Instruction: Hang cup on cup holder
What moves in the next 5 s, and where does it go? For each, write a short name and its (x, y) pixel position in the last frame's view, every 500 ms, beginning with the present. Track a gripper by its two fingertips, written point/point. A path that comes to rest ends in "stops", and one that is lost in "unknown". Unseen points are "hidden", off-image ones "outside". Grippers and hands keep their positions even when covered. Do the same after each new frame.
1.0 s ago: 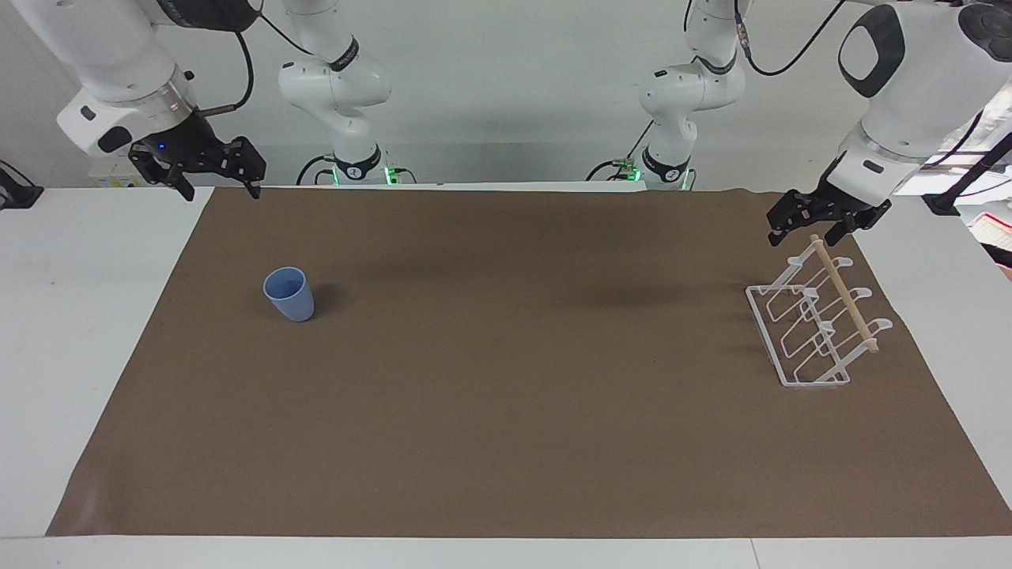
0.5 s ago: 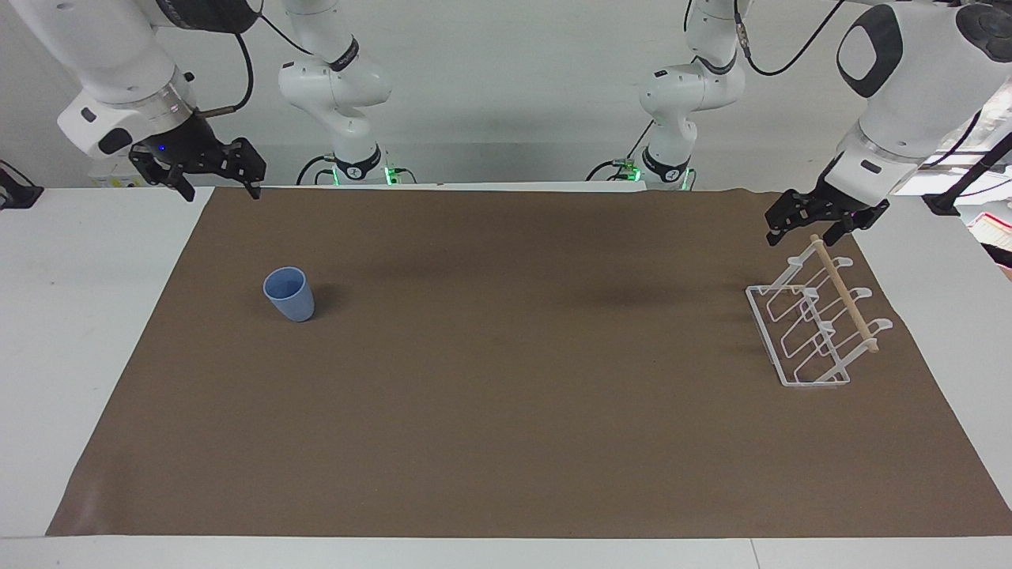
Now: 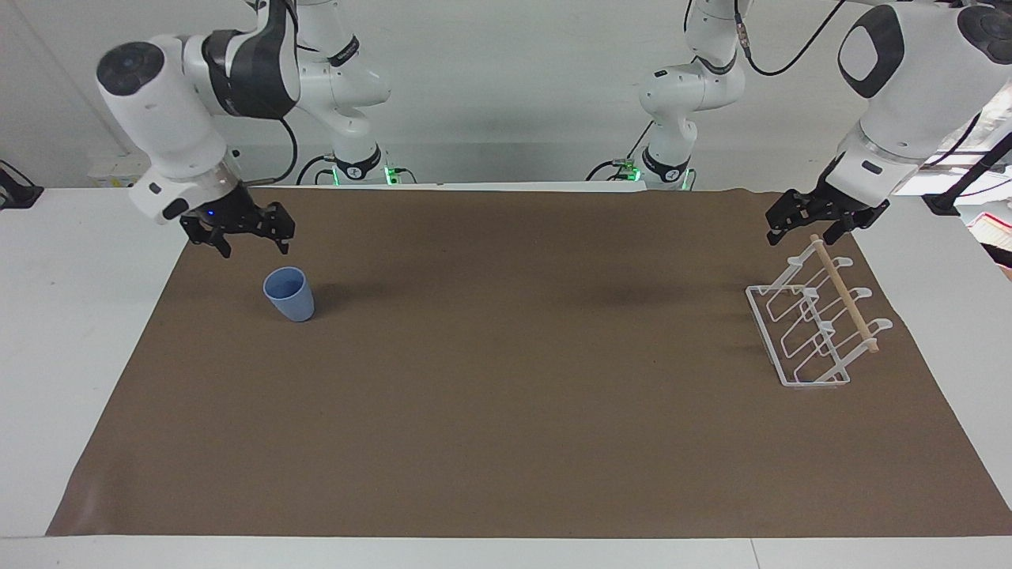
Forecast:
blue plastic cup: (289, 294) (289, 294) (289, 294) (292, 289) (302, 278) (435, 252) (569, 222) (594, 212) (601, 217) (625, 233) (706, 259)
robot's left gripper: (776, 238)/(828, 237) (776, 239)/(828, 236) (777, 239)/(828, 236) (779, 243)/(826, 233) (779, 249)/(819, 230) (717, 252)/(733, 220) (650, 236)/(650, 195) (616, 243)/(619, 203) (613, 242)/(612, 212) (636, 253)/(629, 222) (740, 276)/(732, 247)
robot's right gripper: (229, 251)/(283, 248) (239, 285)/(286, 276) (247, 296)/(287, 288) (269, 296)/(274, 295) (282, 281)/(284, 281) (409, 258)/(410, 257) (554, 224)/(556, 223) (581, 213)/(582, 213) (577, 213)/(578, 212) (500, 239)/(521, 229) (334, 250)/(378, 246)

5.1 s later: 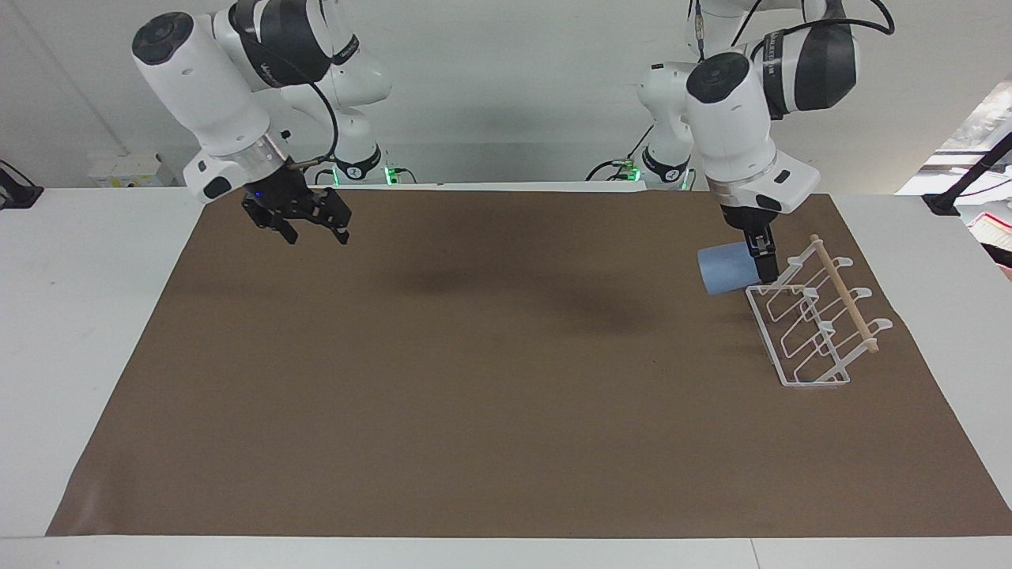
blue plastic cup: (732, 267) (829, 293) (836, 316) (818, 329) (805, 337) stops
robot's left gripper: (775, 277)/(767, 249) (870, 299)/(863, 265) (869, 319)/(860, 285) (848, 335)/(842, 300) (879, 336)/(867, 287) (929, 287)/(936, 234) (844, 285)/(883, 251) (738, 251)/(786, 238) (724, 230)/(779, 228) (735, 234)/(789, 231) (749, 226)/(803, 221)
robot's right gripper: (294, 239)/(342, 239) (231, 200)/(283, 205) (196, 195)/(252, 199) (199, 185)/(258, 188) stops

